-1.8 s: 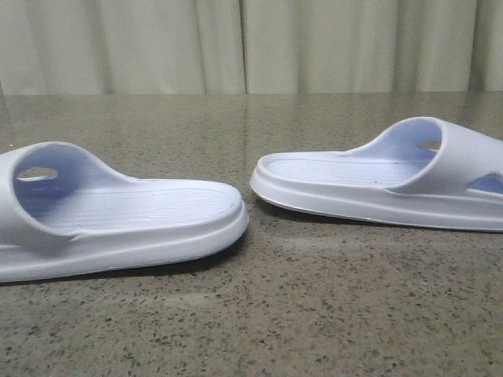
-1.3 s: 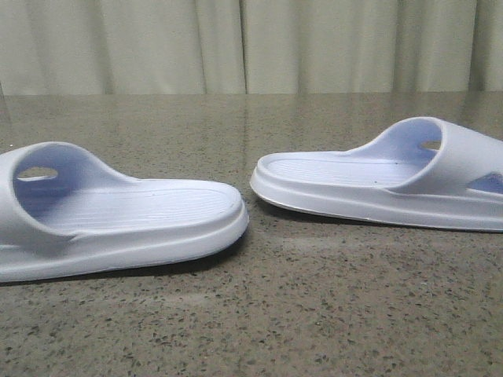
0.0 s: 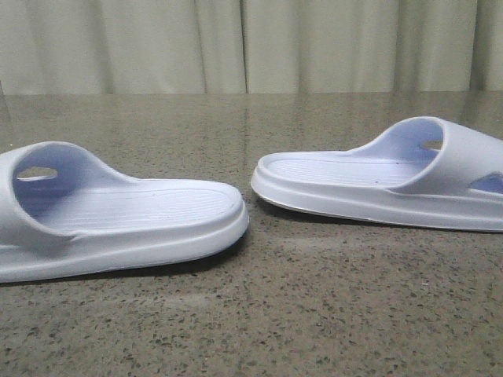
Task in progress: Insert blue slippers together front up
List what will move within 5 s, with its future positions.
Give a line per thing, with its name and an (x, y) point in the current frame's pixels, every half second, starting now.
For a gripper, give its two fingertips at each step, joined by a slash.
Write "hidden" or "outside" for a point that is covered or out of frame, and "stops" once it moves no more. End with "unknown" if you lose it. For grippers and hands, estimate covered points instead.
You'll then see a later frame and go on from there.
pale blue slipper: (106, 218) (106, 218) (106, 218) (106, 218) (106, 218) (106, 218) (106, 218) (109, 217) (113, 209) (115, 124) (116, 62)

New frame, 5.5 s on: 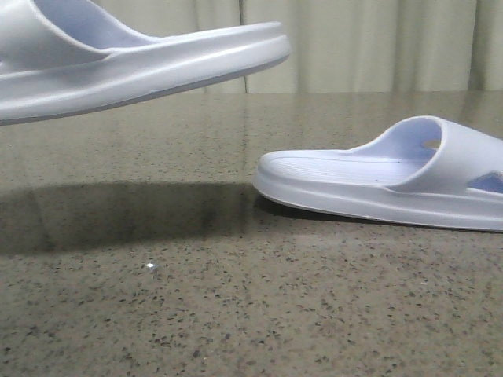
pale blue slipper: (115, 61) (115, 63) (115, 65) (116, 66) (116, 67) (116, 67) (119, 70) (130, 82) (128, 97) (119, 105) (129, 96)
pale blue slipper: (395, 180) (395, 180) (388, 179) (380, 177) (379, 118) hidden (208, 16) (222, 21) (237, 33) (235, 41) (234, 35)

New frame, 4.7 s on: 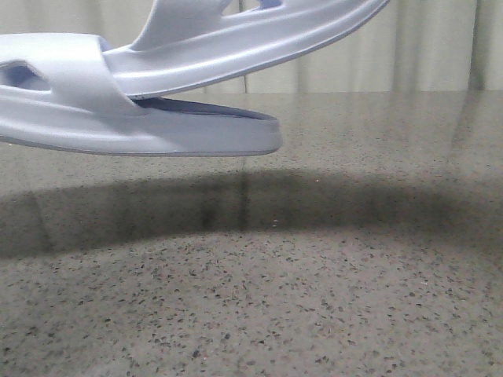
pale blue slipper: (117, 106) (137, 89) (157, 72) (138, 108) (149, 163) (158, 158) (165, 156) (163, 165) (161, 173) stops
pale blue slipper: (232, 43) (236, 30) (240, 17) (279, 43) (288, 116) (288, 112) (288, 110) (287, 119) (286, 129) stops
left gripper: outside outside outside outside outside outside (44, 121)/(32, 155) (39, 77)/(17, 119) (34, 34)/(3, 82) outside outside

